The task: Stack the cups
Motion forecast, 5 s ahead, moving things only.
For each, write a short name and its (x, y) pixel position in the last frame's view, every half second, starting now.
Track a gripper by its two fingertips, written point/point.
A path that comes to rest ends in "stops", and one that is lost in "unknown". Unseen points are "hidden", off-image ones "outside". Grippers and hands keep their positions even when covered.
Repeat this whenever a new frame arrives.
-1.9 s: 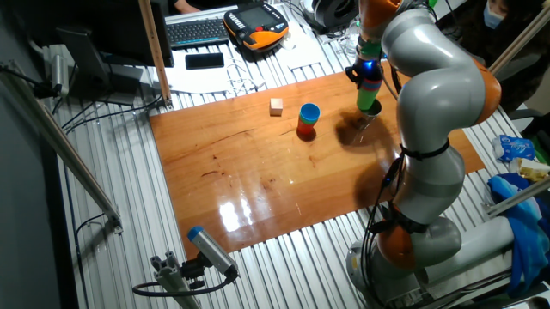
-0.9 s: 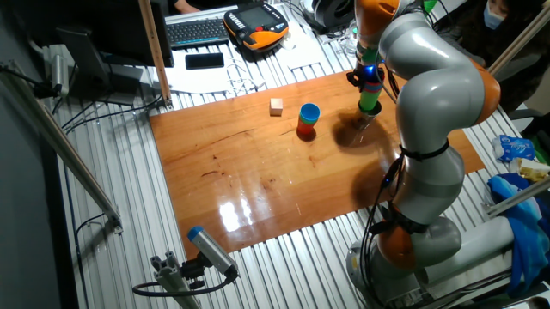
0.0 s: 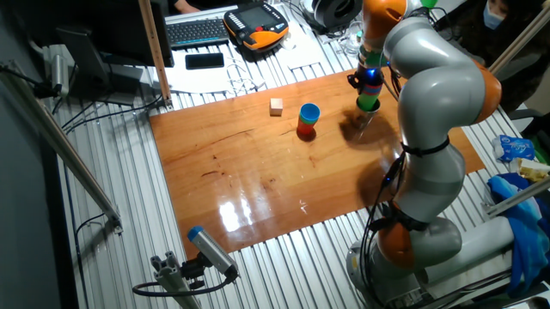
nested cups with red top: (370, 94) (369, 94) (374, 112) (371, 111) stops
gripper: (357, 92)/(360, 92) (357, 92)/(360, 92) (354, 92)/(362, 91) (349, 88)/(356, 88) (339, 87)/(346, 87) (326, 95)/(333, 96) (314, 106)/(321, 107) (308, 111)/(316, 112) (311, 110)/(324, 111) (314, 113)/(322, 114) (312, 116)/(319, 116)

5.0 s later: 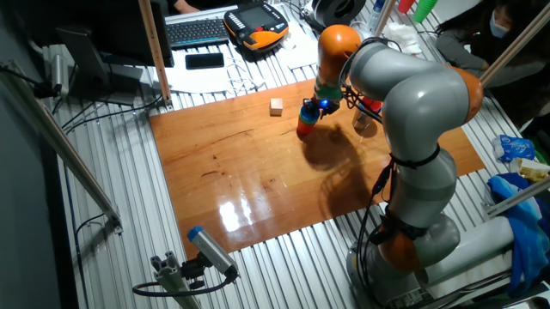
nested cups with blue top: (308, 118) (307, 119) (310, 116) (324, 104) (336, 94) (342, 90) (342, 89) (342, 88) (349, 86) (362, 86) (375, 87)
gripper: (312, 116)/(319, 116) (314, 116)/(316, 116) (318, 111)/(319, 111) (330, 100)/(332, 100) (345, 90)/(346, 90) (352, 84)/(354, 84) (350, 84)/(352, 84) (350, 84)/(352, 84) (359, 80)/(360, 80) (373, 80)/(374, 80) (381, 80)/(382, 80)

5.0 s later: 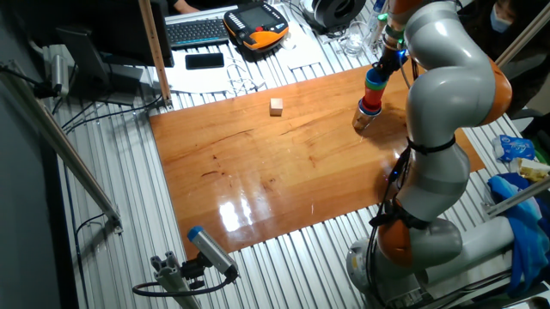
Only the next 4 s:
nested cups with blue top: (375, 87) (372, 89) (370, 91) (370, 92) (371, 97) (372, 101) stops
gripper: (381, 80)/(383, 79) (379, 82)/(381, 81) (376, 85)/(377, 85) (375, 86)/(377, 86) (375, 86)/(378, 85) (372, 85)/(379, 83) (363, 78)/(366, 78) (351, 86)/(351, 86) (339, 91)/(339, 91)

